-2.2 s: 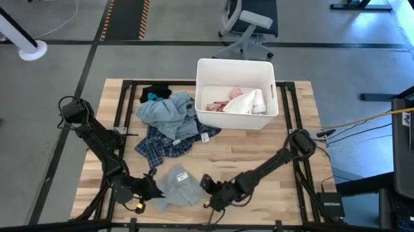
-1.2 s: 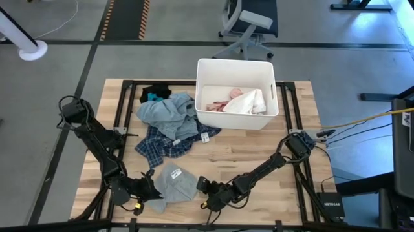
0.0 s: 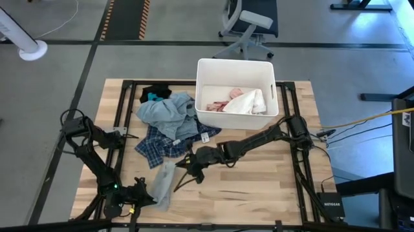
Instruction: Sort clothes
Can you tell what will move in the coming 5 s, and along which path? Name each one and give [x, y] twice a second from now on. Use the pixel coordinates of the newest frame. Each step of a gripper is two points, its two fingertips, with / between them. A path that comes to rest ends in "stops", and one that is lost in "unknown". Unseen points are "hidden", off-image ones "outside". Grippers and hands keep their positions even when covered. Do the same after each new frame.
gray garment with tag: [162, 185] [166, 184] [169, 182] [173, 181] [172, 182] [172, 182] [173, 182] [176, 182] stops
robot's left gripper: [156, 203]/[156, 203] [156, 208]/[156, 208] [155, 203]/[154, 207] [156, 201]/[155, 206] [163, 195]/[163, 200] [158, 195]/[158, 201] [157, 189]/[158, 194] [157, 170]/[158, 175] [159, 185]/[159, 190] [161, 193]/[162, 198] [162, 196]/[162, 202]
robot's right gripper: [176, 165]/[176, 165] [174, 165]/[174, 164] [173, 163]/[172, 160] [175, 162]/[173, 153] [203, 177]/[197, 171] [197, 178]/[191, 172] [196, 174]/[190, 168] [203, 190]/[198, 185] [202, 196]/[196, 190] [206, 198]/[201, 192] [205, 197]/[200, 191]

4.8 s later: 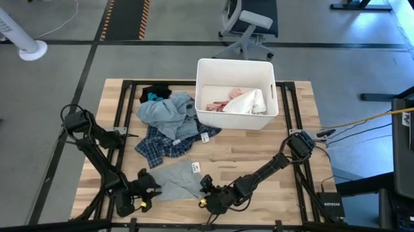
gray garment with tag: [177, 182] [177, 182] [178, 182] [178, 185] [178, 185] [179, 184] [178, 184] [170, 183] [164, 181] [162, 181] [160, 181]
robot's left gripper: [161, 187]/[162, 193] [161, 191]/[162, 197] [160, 188]/[162, 193] [165, 200]/[165, 205] [171, 197]/[171, 202] [169, 202]/[169, 203] [169, 203]/[169, 203] [163, 203]/[163, 203] [157, 196]/[157, 196] [152, 197]/[152, 198] [147, 195]/[148, 198]
robot's right gripper: [205, 198]/[200, 191] [204, 197]/[200, 191] [204, 197]/[199, 191] [204, 197]/[199, 191] [204, 197]/[199, 191] [208, 193]/[203, 188] [204, 190]/[204, 190] [192, 183]/[192, 183] [177, 169]/[177, 168] [171, 162]/[171, 160] [174, 164]/[171, 155]

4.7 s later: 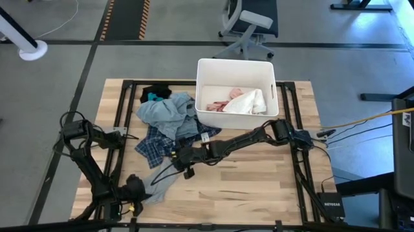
gray garment with tag: [161, 180] [160, 181] [161, 182] [164, 182] [164, 183] [165, 183] [168, 183] [170, 182] [172, 182] stops
robot's left gripper: [149, 194]/[149, 196] [146, 197]/[147, 200] [151, 191]/[152, 197] [149, 190]/[150, 196] [153, 188]/[155, 194] [148, 189]/[150, 194] [156, 182]/[158, 188] [160, 176]/[163, 181] [165, 175]/[167, 180] [167, 176]/[169, 182] [168, 179]/[170, 185]
robot's right gripper: [172, 161]/[170, 156] [177, 170]/[173, 162] [173, 179]/[169, 171] [184, 180]/[180, 173] [183, 182]/[179, 175] [183, 181]/[179, 173] [186, 195]/[180, 189] [182, 190]/[176, 185] [184, 187]/[177, 182] [185, 190]/[179, 186] [181, 179]/[175, 174]

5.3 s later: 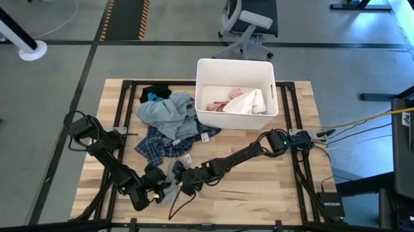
gray garment with tag: [171, 179] [174, 173] [183, 144] [201, 104] [225, 90] [231, 101] stops
light blue shirt: [169, 115] [169, 115] [169, 115] [169, 115] [169, 115] [169, 115] [169, 115] [169, 115] [170, 115] [172, 117] [175, 122]
robot's left gripper: [169, 178]/[171, 184] [162, 184]/[164, 190] [161, 184]/[163, 190] [162, 183]/[163, 189] [162, 183]/[163, 189] [160, 186]/[161, 192] [156, 164]/[158, 171] [144, 132]/[149, 137] [144, 125]/[149, 129] [154, 106]/[160, 110] [171, 144]/[174, 149]
robot's right gripper: [177, 178]/[176, 177] [176, 175]/[176, 174] [183, 145]/[183, 145] [207, 92]/[207, 92] [230, 83]/[230, 81] [233, 90]/[235, 81] [230, 124]/[229, 114] [237, 155]/[238, 145] [226, 184]/[228, 175] [220, 182]/[221, 173] [221, 186]/[222, 176]

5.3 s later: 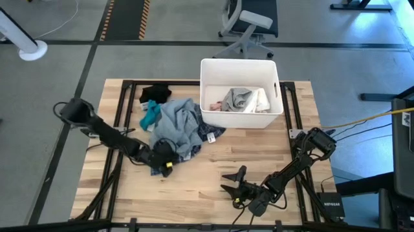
teal sock: [152, 111] [152, 118] [151, 122] [151, 122] [151, 122] [151, 122] [152, 122] [159, 117] [180, 102] [204, 90] [207, 96]
teal sock: [148, 119] [150, 126] [151, 131] stops
robot's left gripper: [176, 158]/[178, 163] [188, 184]/[187, 191] [165, 141]/[168, 148] [149, 125]/[153, 130] [144, 123]/[148, 128] [147, 116]/[152, 120] [147, 119]/[151, 122] [154, 116]/[154, 116] [179, 91]/[179, 91] [204, 83]/[204, 84] [207, 74]/[210, 78]

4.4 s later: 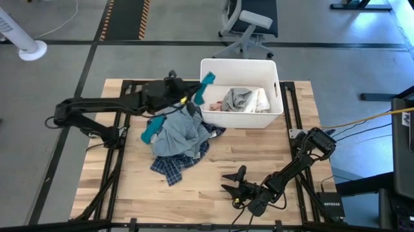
teal sock: [204, 88] [207, 94] [210, 101] stops
teal sock: [152, 130] [152, 130] [152, 130] [152, 130] [152, 130] [152, 130] [153, 129] [156, 123] [162, 111] [189, 80] [213, 86]
robot's left gripper: [201, 85]/[201, 85] [208, 75]/[210, 77] [203, 77]/[209, 87] [168, 88]/[174, 99] [145, 114]/[152, 122] [140, 125]/[147, 133] [143, 129]/[148, 137] [147, 132]/[148, 133] [154, 119]/[154, 120] [185, 86]/[185, 86] [207, 83]/[208, 86]

